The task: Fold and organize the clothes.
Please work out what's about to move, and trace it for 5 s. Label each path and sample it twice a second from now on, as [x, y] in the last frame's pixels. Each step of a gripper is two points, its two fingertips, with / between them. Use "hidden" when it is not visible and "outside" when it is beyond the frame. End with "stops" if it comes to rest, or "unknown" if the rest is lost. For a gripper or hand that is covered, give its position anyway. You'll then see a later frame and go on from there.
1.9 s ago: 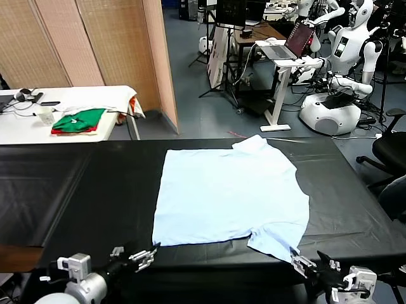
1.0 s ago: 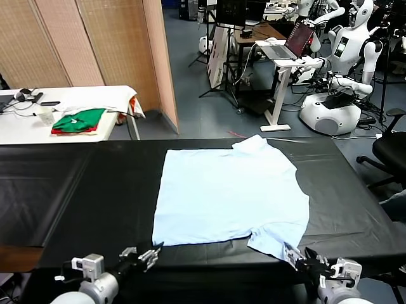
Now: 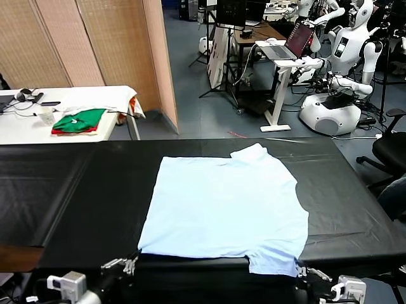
light blue T-shirt: [226, 210] [225, 198] [224, 188] [224, 187] [225, 186] [225, 186] [223, 188] [215, 196] [206, 206] [200, 213] [200, 213]
robot's left gripper: [143, 246]/[145, 246] [147, 206]/[149, 206] [149, 196]/[151, 196] [150, 195]/[152, 195] [143, 198]/[157, 200] [144, 214]/[166, 216] [152, 217]/[159, 218] [137, 224]/[139, 225] [127, 247]/[130, 248] [115, 252]/[131, 255] [107, 208]/[133, 209]
robot's right gripper: [291, 237]/[288, 237] [286, 198]/[284, 198] [277, 187]/[275, 187] [275, 184]/[272, 184] [294, 194]/[270, 197] [304, 209]/[280, 210] [294, 209]/[292, 210] [290, 218]/[288, 218] [283, 228]/[280, 228] [291, 219]/[266, 225] [281, 169]/[258, 174]

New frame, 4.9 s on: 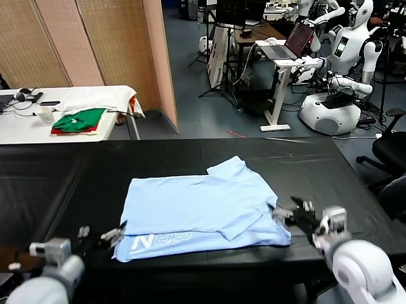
light blue T-shirt: [200, 213] [200, 213] [200, 213] [201, 213] [201, 213] [202, 215] [202, 219] [202, 223] stops
robot's left gripper: [104, 218]/[131, 220] [114, 182]/[136, 182] [124, 176]/[144, 176] [125, 181]/[144, 181] [139, 182]/[141, 182] [135, 176]/[137, 177] [128, 180]/[131, 180] [128, 203]/[130, 203] [127, 218]/[129, 218] [124, 228]/[127, 228] [106, 215]/[132, 218]
robot's right gripper: [285, 176]/[261, 181] [270, 161]/[249, 164] [261, 157]/[241, 160] [255, 162]/[239, 164] [248, 166]/[245, 166] [250, 156]/[248, 157] [262, 171]/[260, 172] [263, 199]/[261, 200] [266, 207]/[264, 208] [267, 207]/[258, 211] [284, 191]/[260, 196]

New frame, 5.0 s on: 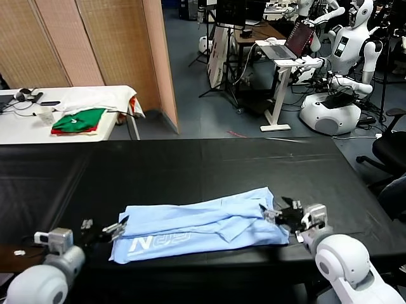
light blue T-shirt: [201, 226] [201, 226] [201, 226] [202, 224] [203, 223] [204, 221] [204, 221] [204, 221] [196, 220] [184, 219] [178, 219]
robot's left gripper: [106, 215]/[132, 218] [116, 205]/[138, 205] [120, 209]/[137, 208] [132, 205]/[134, 205] [133, 199]/[135, 199] [111, 204]/[135, 203] [115, 217]/[138, 214] [125, 223]/[139, 221] [126, 219]/[129, 219] [83, 203]/[87, 204] [143, 200]/[147, 200]
robot's right gripper: [284, 191]/[260, 196] [282, 183]/[259, 185] [272, 187]/[263, 187] [275, 185]/[273, 185] [277, 186]/[268, 187] [295, 190]/[270, 192] [296, 196]/[271, 198] [295, 196]/[271, 199] [297, 197]/[272, 199] [294, 201]/[269, 203] [302, 213]/[276, 214]

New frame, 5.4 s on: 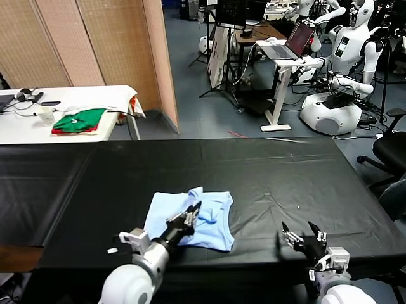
light blue T-shirt: [190, 220] [192, 220] [192, 220] [193, 220] [193, 220] [193, 220] [191, 220] [159, 214] [128, 208] [122, 207] [156, 215]
robot's left gripper: [195, 202]/[198, 202] [211, 202]/[214, 203] [216, 206]/[229, 208] [183, 195]/[206, 199] [149, 204]/[169, 202] [150, 212]/[167, 207] [159, 211]/[162, 210] [125, 203]/[128, 203] [67, 180]/[70, 181] [132, 187]/[135, 187] [190, 202]/[194, 203]
robot's right gripper: [308, 219]/[282, 219] [308, 221]/[281, 220] [297, 219]/[271, 220] [272, 208]/[247, 212] [268, 210]/[244, 214] [268, 212]/[244, 216] [269, 213]/[244, 217] [271, 216]/[246, 220] [268, 219]/[244, 222] [272, 221]/[247, 224] [265, 218]/[241, 220]

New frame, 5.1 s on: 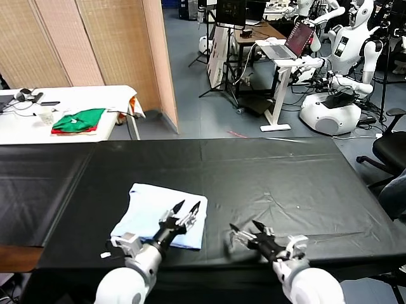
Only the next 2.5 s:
light blue T-shirt: [162, 216] [174, 216] [187, 216] [199, 215] stops
robot's left gripper: [190, 202]/[200, 203] [163, 197]/[186, 198] [156, 202]/[180, 203] [154, 203]/[177, 204] [145, 202]/[169, 204] [128, 219]/[154, 222]
robot's right gripper: [260, 218]/[237, 221] [217, 215]/[195, 220] [204, 218]/[200, 219] [234, 214]/[230, 215] [256, 210]/[233, 216] [278, 215]/[251, 221]

